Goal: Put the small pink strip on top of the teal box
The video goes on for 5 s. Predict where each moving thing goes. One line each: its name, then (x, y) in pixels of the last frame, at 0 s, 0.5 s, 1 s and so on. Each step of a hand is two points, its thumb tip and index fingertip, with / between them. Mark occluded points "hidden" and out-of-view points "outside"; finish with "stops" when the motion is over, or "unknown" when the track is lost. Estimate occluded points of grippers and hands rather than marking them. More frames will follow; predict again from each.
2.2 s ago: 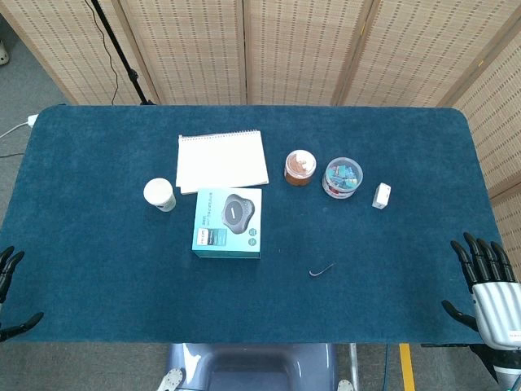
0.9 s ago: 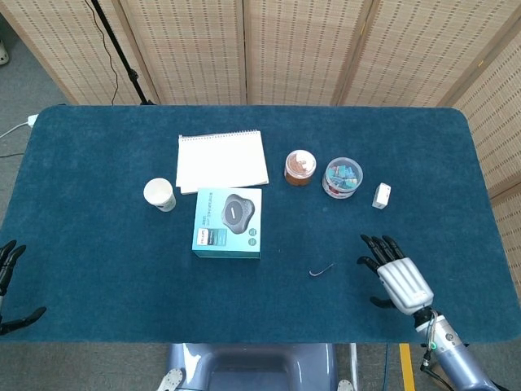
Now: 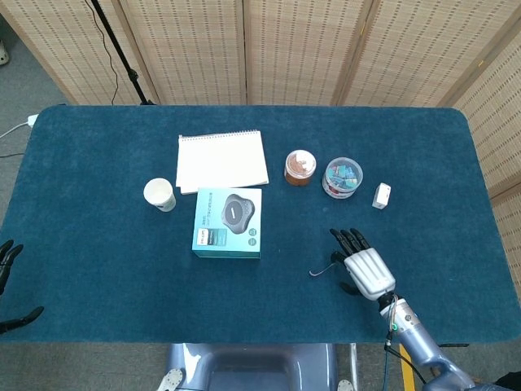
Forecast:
small pink strip: (322, 271) (322, 271) (322, 271) (322, 271) (322, 271) (323, 271) (324, 265) (317, 243) (287, 228) (264, 232) (248, 237)
right robot hand: (340, 283)/(332, 261) (334, 278)/(328, 261) (331, 272)/(326, 261) (329, 270)/(326, 262) (329, 269)/(326, 263) (330, 269)/(327, 263) (332, 264)/(330, 258) (325, 243)/(323, 237) (297, 228)/(294, 222) (270, 230)/(266, 224) (252, 234)/(247, 230)

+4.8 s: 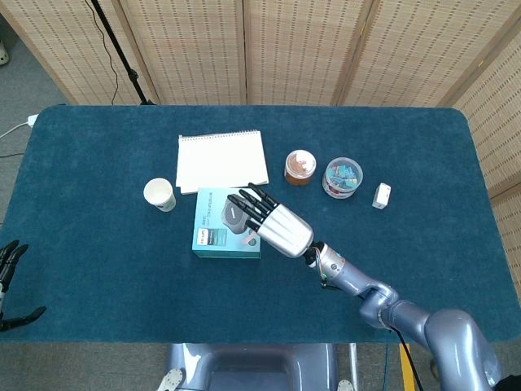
left robot hand: (46, 308)/(28, 245) (45, 308)/(27, 245) (45, 309)/(26, 245) (45, 309)/(27, 246) (44, 309)/(26, 245) (50, 305)/(33, 241) (81, 281)/(79, 217) (117, 262)/(121, 220) (148, 261)/(163, 226) (198, 266)/(213, 236) (214, 266)/(230, 236)
right robot hand: (256, 232)/(252, 227) (246, 237)/(239, 233) (245, 241)/(237, 236) (246, 242)/(229, 233) (257, 222)/(234, 200) (309, 205)/(285, 174) (390, 256)/(385, 208) (422, 279)/(436, 223) (428, 274)/(447, 218) stops

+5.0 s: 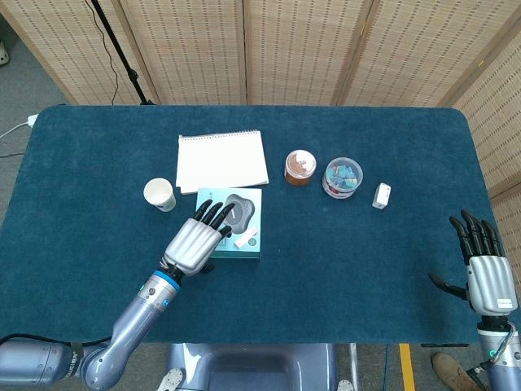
left robot hand: (214, 266)/(230, 236) (222, 268)/(235, 240) (230, 270)/(239, 243) (233, 269)/(239, 243) (233, 270)/(238, 244) (230, 271)/(235, 247) (229, 273)/(234, 248) (225, 272)/(230, 248) (226, 274)/(230, 249) (230, 276)/(234, 252) (224, 268)/(227, 242)

